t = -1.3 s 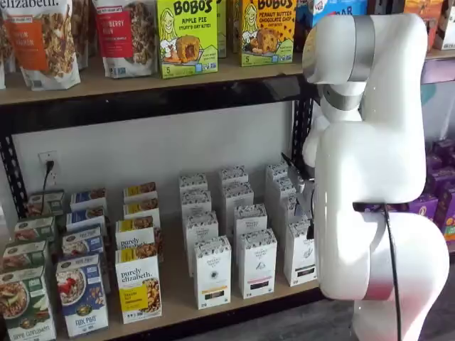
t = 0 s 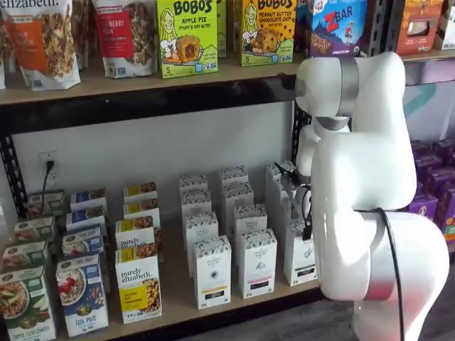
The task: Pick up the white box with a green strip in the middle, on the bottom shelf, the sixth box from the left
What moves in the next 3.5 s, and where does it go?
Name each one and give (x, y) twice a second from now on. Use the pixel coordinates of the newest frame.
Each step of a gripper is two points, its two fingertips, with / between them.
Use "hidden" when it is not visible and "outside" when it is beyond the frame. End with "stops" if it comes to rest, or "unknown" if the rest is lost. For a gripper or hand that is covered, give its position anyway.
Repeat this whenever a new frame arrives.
robot gripper: (306, 240)/(325, 235) (307, 245)/(323, 240) (306, 246)/(321, 241) (306, 247)/(319, 242) (306, 247)/(319, 242) (306, 248)/(320, 243) stops

